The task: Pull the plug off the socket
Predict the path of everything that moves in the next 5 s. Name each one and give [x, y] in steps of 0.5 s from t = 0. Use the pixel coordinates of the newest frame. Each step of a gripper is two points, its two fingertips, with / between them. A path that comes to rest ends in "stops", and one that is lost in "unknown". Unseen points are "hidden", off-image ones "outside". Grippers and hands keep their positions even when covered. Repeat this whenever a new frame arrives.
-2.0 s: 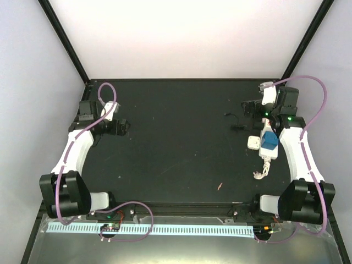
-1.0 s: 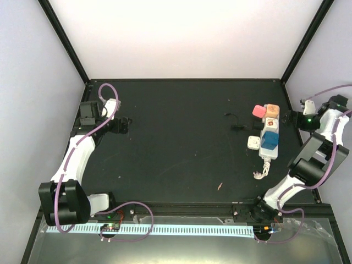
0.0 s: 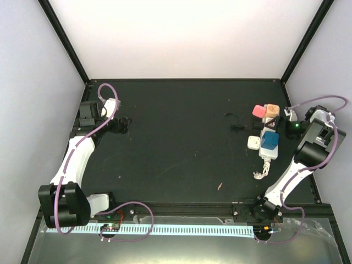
white power strip with cube sockets: [269, 132] [262, 129] [241, 128] [224, 134] [223, 134] [223, 134] [223, 134] [221, 132] [212, 127] [206, 124] [204, 124]
pink plug: [259, 111] [249, 111] [224, 113] [203, 121] [203, 122] [203, 122] [203, 122] [201, 121] [194, 114] [190, 108] [191, 107]
black plug with cable: [256, 126] [248, 125] [228, 128] [212, 136] [211, 136] [211, 136] [211, 136] [209, 135] [200, 128] [192, 123] [190, 122]
right gripper: [265, 124]/[265, 126] [256, 123]/[256, 125] [236, 123]/[236, 125] [219, 126]/[220, 129] [246, 121]/[247, 124] [245, 151]/[247, 154] [240, 157]/[242, 160] [236, 156]/[238, 159] [226, 150]/[228, 153] [214, 150]/[216, 153] [211, 151]/[213, 154]

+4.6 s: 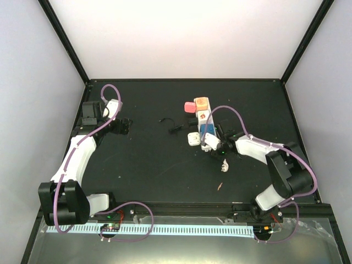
white power strip with cube sockets: [205, 124] [204, 125] [203, 125] [203, 125] [203, 125] [203, 126] [202, 126] [190, 131] [190, 134] [189, 136] [187, 140]
pink plug: [190, 107] [191, 107] [192, 106] [192, 106] [192, 106] [190, 107] [187, 109] [169, 127] [168, 132] [167, 134] [165, 138]
black plug with cable: [190, 123] [189, 122] [189, 122] [189, 122] [189, 122] [188, 122] [187, 124] [181, 137] [180, 142] [179, 144] [178, 148]
left gripper: [131, 127]/[133, 122] [131, 127]/[133, 122] [131, 128]/[133, 122] [130, 128]/[132, 122] [130, 128]/[132, 122] [130, 129]/[132, 123] [129, 130]/[131, 124] [129, 132]/[134, 126] [139, 140]/[145, 134] [144, 143]/[150, 138] [147, 145]/[153, 140]
right gripper: [211, 151]/[212, 153] [211, 152]/[213, 155] [215, 133]/[217, 136] [218, 103]/[220, 106] [216, 100]/[217, 102] [211, 100]/[212, 103] [204, 101]/[205, 104] [183, 112]/[185, 115] [188, 113]/[189, 116] [193, 119]/[195, 122] [193, 130]/[195, 132]

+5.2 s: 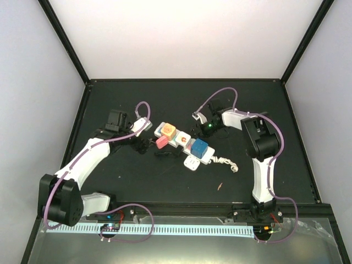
left gripper: [148, 148]/[152, 143] [144, 160]/[150, 153] [154, 152]/[156, 144] [157, 148]/[157, 141] [159, 145]/[157, 139] [161, 143]/[159, 138] [162, 142]/[159, 137] [162, 142]/[160, 137] [162, 142]/[160, 137] [162, 142]/[160, 137] [159, 144]/[157, 139]
right gripper: [190, 133]/[192, 135] [196, 133]/[197, 136] [202, 136]/[203, 139] [198, 144]/[200, 148] [195, 134]/[197, 140] [179, 121]/[181, 127] [170, 123]/[172, 129] stops

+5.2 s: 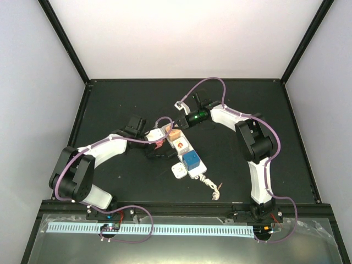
right gripper: [171, 124]/[173, 129] [170, 123]/[172, 127] [169, 112]/[173, 115] [176, 114]/[176, 125] [175, 120]/[174, 138] [170, 124]/[171, 144] [171, 120]/[170, 141] [172, 117]/[169, 137] [170, 122]/[168, 141] [168, 128]/[166, 142] [165, 131]/[164, 143]

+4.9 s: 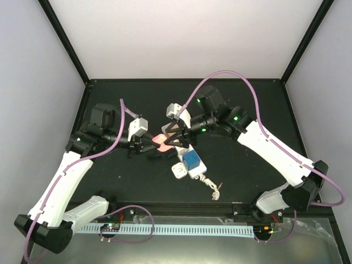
pink plug: [163, 142] [162, 141] [157, 139] [136, 124] hidden hidden hidden hidden hidden [106, 122] [106, 122]
left gripper: [160, 146]/[157, 141] [160, 145]/[157, 140] [156, 142]/[153, 137] [135, 127]/[133, 122] [111, 127]/[117, 119] [108, 127]/[114, 120] [107, 128]/[114, 119] [109, 131]/[117, 121] [112, 130]/[118, 121] [123, 128]/[131, 118] [148, 151]/[158, 142]
right gripper: [166, 130]/[164, 143] [164, 133]/[163, 143] [165, 135]/[163, 145] [171, 127]/[167, 146] [173, 125]/[168, 146] [173, 125]/[168, 146] [173, 125]/[168, 146] [173, 125]/[168, 146] [173, 125]/[168, 146] [187, 118]/[180, 133] [185, 134]/[181, 141]

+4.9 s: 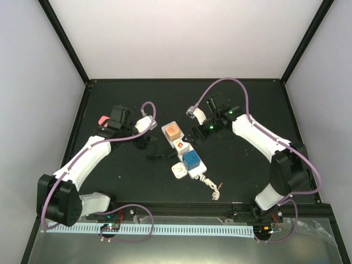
left gripper: [145, 149]/[155, 139] [158, 161]/[168, 154] [165, 160]/[170, 152] [171, 158]/[172, 150] [175, 155]/[173, 147] [176, 154]/[174, 146] [176, 154]/[174, 146] [176, 154]/[173, 146] stops

